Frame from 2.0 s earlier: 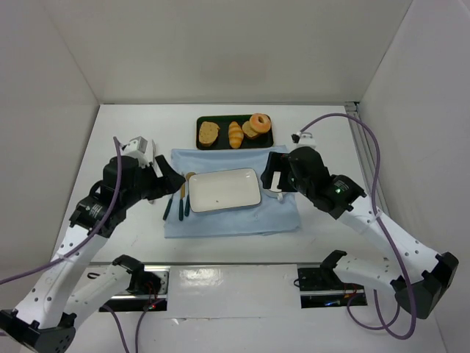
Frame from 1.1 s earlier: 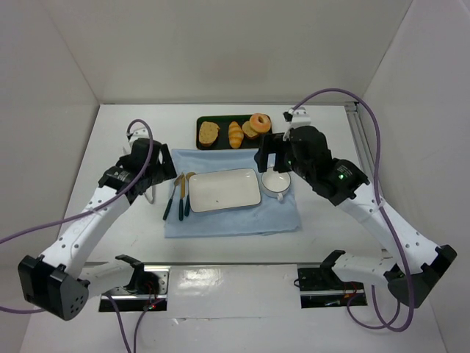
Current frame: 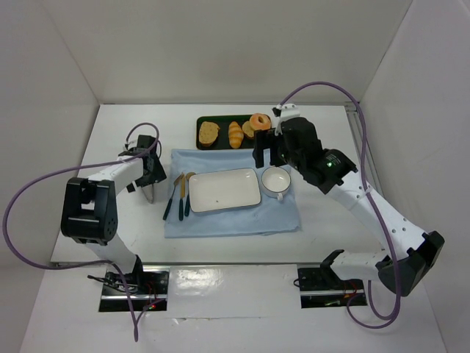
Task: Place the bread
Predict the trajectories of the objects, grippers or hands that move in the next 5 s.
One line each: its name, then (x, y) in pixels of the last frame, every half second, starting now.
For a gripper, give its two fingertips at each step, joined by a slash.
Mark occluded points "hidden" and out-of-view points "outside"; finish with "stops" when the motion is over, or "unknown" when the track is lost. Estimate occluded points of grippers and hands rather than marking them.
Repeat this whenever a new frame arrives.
metal tongs: (145, 172) (145, 172) (143, 168) (141, 167) (157, 148) (181, 141) (200, 137) (203, 132) (195, 133) stops
robot's left gripper: (135, 189)/(156, 181) (138, 184)/(157, 177) (139, 179)/(157, 171) (140, 177)/(151, 172) (151, 160)/(162, 156) (175, 150)/(188, 147) (193, 144)/(205, 142) (195, 136)/(207, 135) (187, 139)/(199, 137) stops
robot's right gripper: (254, 153)/(281, 147) (256, 152)/(284, 146) (259, 150)/(287, 145) (262, 148)/(290, 143) (258, 152)/(286, 146) (262, 155)/(289, 150) (265, 157)/(292, 152) (268, 154)/(295, 151) (274, 151)/(301, 149) stops

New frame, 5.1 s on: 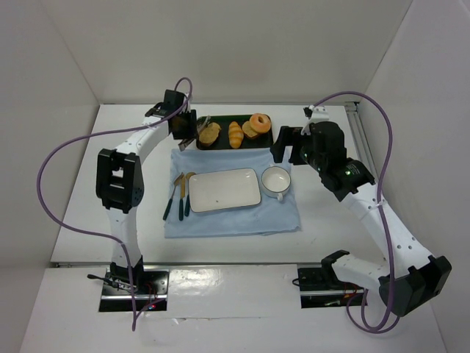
metal tongs: (194, 133) (192, 137) (192, 138) (192, 140) (195, 146) (198, 156) (198, 190) (203, 204) (209, 207) (212, 203) (206, 196)
large bread slice: (209, 134) (209, 134) (210, 133) (210, 133) (217, 136) (225, 141) (222, 171) (223, 186) (226, 190) (229, 189) (230, 188)
robot's left gripper: (189, 138)/(198, 137) (186, 143)/(196, 142) (187, 144)/(197, 143) (190, 144)/(193, 144) (190, 144)/(193, 144) (198, 160)/(202, 161) (196, 195)/(199, 195) (203, 211)/(206, 211) (208, 211)/(212, 211) (209, 207)/(217, 208) (205, 202)/(216, 203)
robot's right gripper: (272, 148)/(298, 147) (270, 148)/(296, 147) (270, 147)/(296, 147) (270, 147)/(295, 147) (270, 147)/(295, 148) (268, 140)/(293, 142) (265, 126)/(291, 129) (266, 126)/(292, 129) (268, 131)/(293, 134) (268, 133)/(293, 136) (266, 135)/(291, 138)

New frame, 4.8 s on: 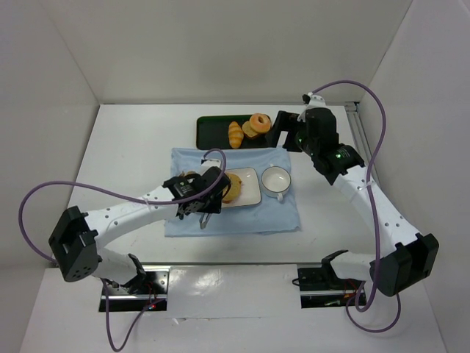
metal tongs: (211, 200) (201, 192) (160, 183) (146, 177) (147, 176) (149, 171) (148, 166) (147, 162) (148, 160) stops
robot's left gripper: (207, 205)/(218, 206) (202, 198)/(212, 199) (154, 190)/(164, 188) (141, 186)/(150, 183) (144, 185)/(152, 183) (147, 178)/(155, 176) (144, 174)/(154, 171) (143, 171)/(156, 168) (144, 170)/(159, 166) (143, 169)/(161, 165) (134, 158)/(153, 152)
robot's right gripper: (267, 134)/(292, 137) (265, 136)/(290, 139) (265, 138)/(289, 141) (265, 139)/(289, 142) (265, 142)/(289, 145) (265, 142)/(289, 145) (265, 142)/(288, 145) (264, 142)/(288, 145) stops

